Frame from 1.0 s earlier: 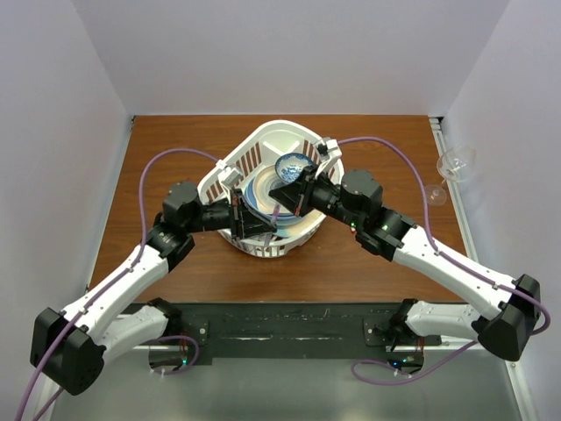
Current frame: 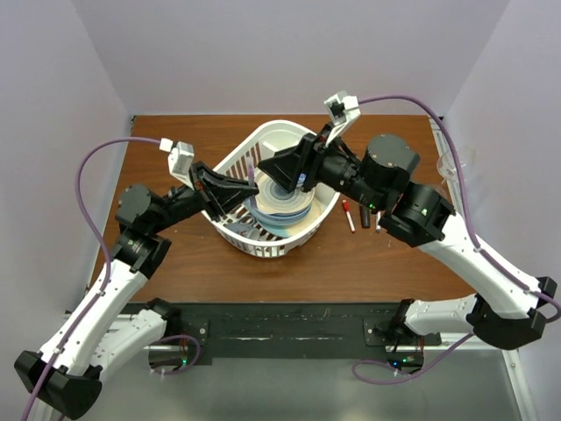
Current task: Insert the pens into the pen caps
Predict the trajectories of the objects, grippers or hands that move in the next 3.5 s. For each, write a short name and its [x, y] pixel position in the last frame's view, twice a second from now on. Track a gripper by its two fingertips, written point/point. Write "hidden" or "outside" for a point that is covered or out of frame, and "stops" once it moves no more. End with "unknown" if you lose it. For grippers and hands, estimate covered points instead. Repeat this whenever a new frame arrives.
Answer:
purple pen: [252, 182] [253, 187] hidden [364, 185] [360, 207] [357, 212] stops
robot's left gripper: [257, 186]/[257, 187] [259, 194]/[260, 195] [251, 186]/[265, 203] [194, 180]/[224, 185] [186, 197]/[217, 200] [181, 196]/[214, 198] [191, 184]/[222, 192] [204, 180]/[231, 193]
robot's right gripper: [259, 161]/[273, 153] [247, 168]/[247, 168] [319, 133]/[321, 133] [364, 166]/[365, 167] [358, 191]/[360, 192] [347, 193]/[366, 195] [338, 172]/[367, 172] [344, 184]/[370, 184]

